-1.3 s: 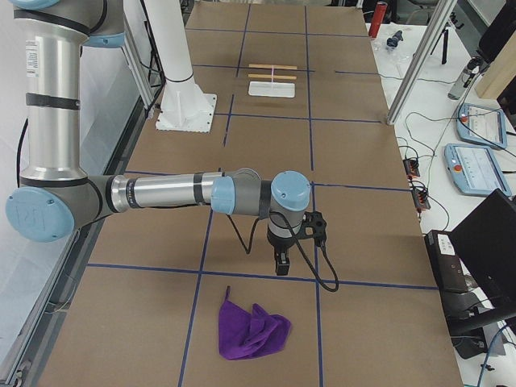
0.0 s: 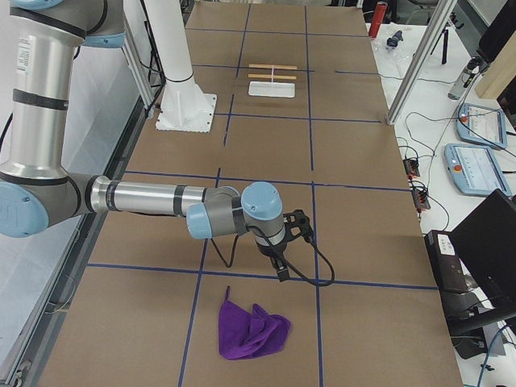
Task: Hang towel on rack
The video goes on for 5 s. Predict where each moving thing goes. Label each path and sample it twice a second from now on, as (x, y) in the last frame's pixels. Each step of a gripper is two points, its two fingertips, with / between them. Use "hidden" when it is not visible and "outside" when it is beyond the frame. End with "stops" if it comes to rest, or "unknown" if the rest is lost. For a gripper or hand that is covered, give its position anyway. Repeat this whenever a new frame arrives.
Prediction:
purple towel: (251, 331) (251, 331) (251, 331) (254, 330) (280, 320) (306, 311) (322, 260) (334, 202) (332, 161) (323, 132) (309, 109)
robot's left gripper: outside outside outside outside outside outside outside (316, 0)/(315, 4) (307, 26)/(313, 26) (300, 37)/(314, 35) (295, 50)/(310, 48)
robot's right gripper: (271, 251)/(282, 277) (240, 291)/(256, 316) (245, 316)/(260, 338) (242, 335)/(254, 354) (249, 346)/(251, 348) (299, 312)/(300, 313) (330, 255)/(331, 256) (332, 195)/(333, 196) (328, 149)/(329, 150) (317, 116)/(317, 117) (303, 92)/(303, 93)

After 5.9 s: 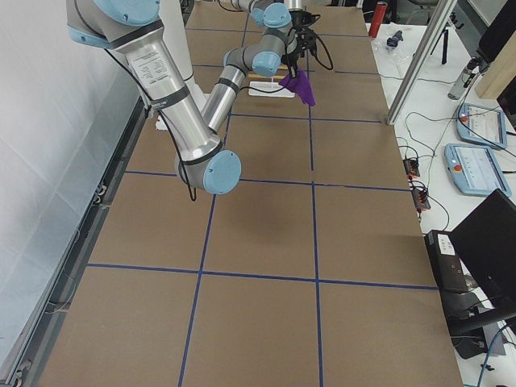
purple towel: (300, 87) (300, 84) (299, 81) (300, 78) (300, 76) (301, 75) (302, 74) (303, 73) stops
robot's right gripper: (295, 75)/(296, 76) (295, 69)/(295, 70) (295, 68)/(295, 69) (295, 67)/(295, 69) (295, 67)/(295, 68) (297, 62)/(297, 63) (300, 62)/(300, 63) stops

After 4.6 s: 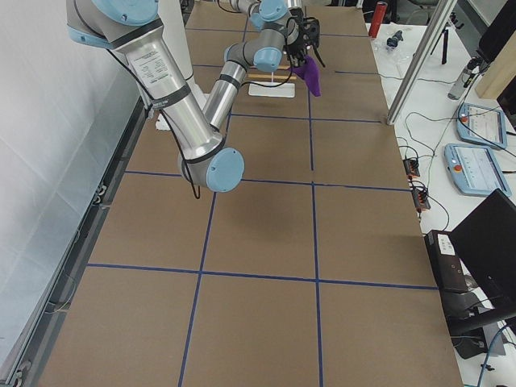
purple towel: (309, 74) (305, 73) (304, 74) (304, 76) (302, 79) (299, 84) (296, 89) (288, 85) (283, 79) (281, 74) (280, 74)
robot's left gripper: (288, 62)/(305, 58) (290, 62)/(307, 59) (296, 63)/(303, 61) (296, 62)/(303, 61) (298, 61)/(301, 61) (299, 60)/(299, 60) (298, 61)/(298, 61) (292, 59)/(292, 59) (284, 57)/(284, 57) (279, 56)/(279, 56) (279, 56)/(279, 56)
robot's right gripper: (304, 62)/(304, 63) (301, 60)/(301, 62) (300, 62)/(300, 63) (300, 64)/(300, 65) (300, 64)/(300, 65) (298, 64)/(298, 69) (295, 68)/(294, 84) (294, 84)/(294, 101) (294, 103)/(297, 119) (297, 121)/(302, 136) (298, 126)/(305, 142)

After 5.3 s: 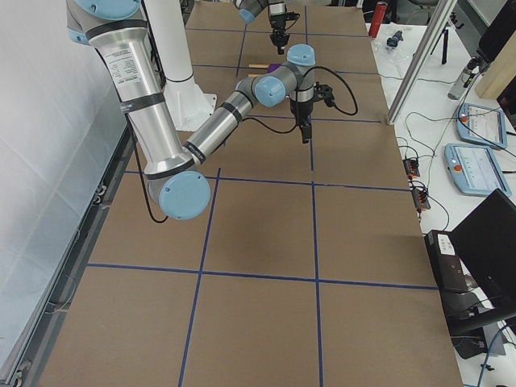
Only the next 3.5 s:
robot's left gripper: (278, 57)/(280, 57) (278, 54)/(283, 55) (290, 31)/(289, 36) (295, 6)/(290, 13) outside/(281, 3) outside stops
robot's right gripper: (298, 126)/(305, 142) (300, 132)/(306, 149) (308, 160)/(317, 178) (306, 206)/(316, 230) (294, 227)/(300, 253) (294, 227)/(299, 254) stops

